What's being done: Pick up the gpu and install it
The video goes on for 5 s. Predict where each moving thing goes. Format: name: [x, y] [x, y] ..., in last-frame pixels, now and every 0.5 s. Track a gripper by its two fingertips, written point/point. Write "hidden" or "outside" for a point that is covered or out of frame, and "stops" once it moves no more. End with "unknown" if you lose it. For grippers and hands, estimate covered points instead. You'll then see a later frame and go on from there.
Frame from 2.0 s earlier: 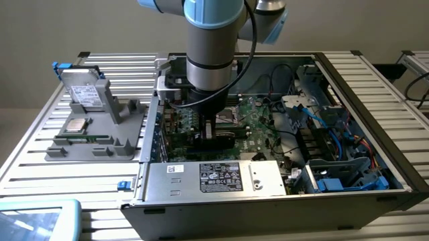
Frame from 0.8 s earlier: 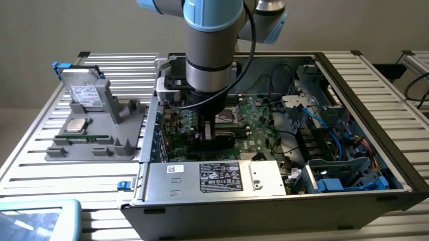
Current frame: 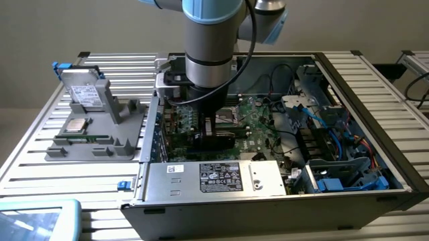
gripper: [203, 131]/[205, 146] [203, 127]/[205, 142] [202, 120]/[204, 136] [202, 117]/[204, 132] [202, 117]/[204, 132] [202, 117]/[204, 132] [202, 118]/[204, 132] [202, 122]/[203, 129] [203, 125]/[203, 125] [201, 126]/[201, 126] [198, 127]/[198, 128]

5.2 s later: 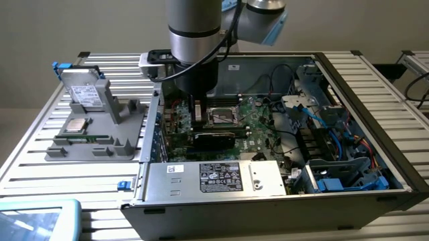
gripper: [197, 128]/[197, 128] [196, 128]/[196, 128] [194, 130]/[194, 130] [193, 131]/[193, 131] [192, 132]/[192, 133] [193, 130]/[193, 130] [195, 127]/[195, 127] [202, 127]/[202, 127] [206, 129]/[206, 129] [207, 131]/[207, 131] [206, 133]/[206, 133]

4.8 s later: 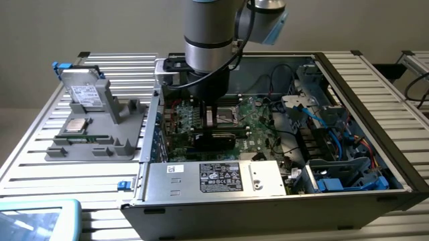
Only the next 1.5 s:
gripper: [206, 132]/[206, 132] [205, 133]/[205, 133] [206, 126]/[206, 126] [206, 122]/[206, 122]

